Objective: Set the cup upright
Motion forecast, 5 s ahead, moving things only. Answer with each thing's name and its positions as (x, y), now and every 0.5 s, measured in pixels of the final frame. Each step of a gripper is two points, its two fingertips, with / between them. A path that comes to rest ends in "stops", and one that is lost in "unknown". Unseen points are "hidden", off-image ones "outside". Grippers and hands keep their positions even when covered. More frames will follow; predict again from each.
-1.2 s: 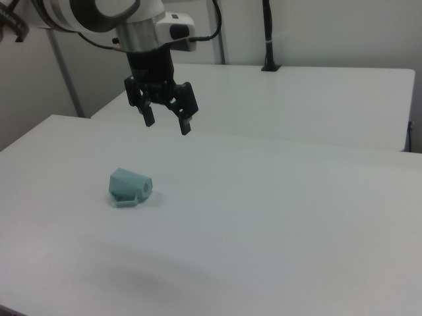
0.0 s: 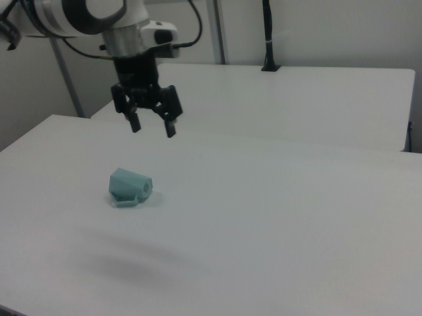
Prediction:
gripper: (172, 134)/(140, 130) (145, 120)/(119, 119) (131, 133)/(110, 136) (124, 137)/(107, 145) (112, 139)/(99, 153) (108, 149)/(95, 163) (115, 162)/(104, 178) (125, 165)/(114, 181) (128, 174)/(122, 185) (130, 175)/(129, 178) (130, 175)/(129, 178)

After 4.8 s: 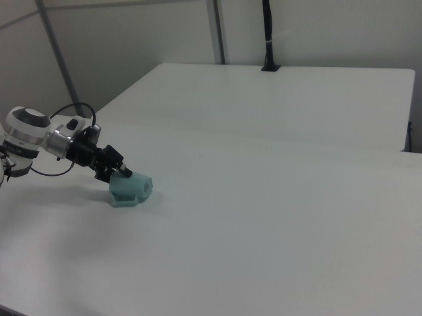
teal mug: (130, 188) (124, 187) (121, 182) (124, 169) (127, 155) (146, 157) (174, 170) (168, 193) (165, 198) stops
gripper: (130, 175)/(129, 178) (130, 175)/(128, 178) (124, 175)/(121, 176) (124, 153)/(123, 153) (130, 149)/(130, 148) (144, 143)/(143, 142) (185, 164)/(185, 164) (179, 192)/(178, 192) (173, 196)/(172, 196) (178, 200)/(166, 190) (174, 165)/(153, 150)

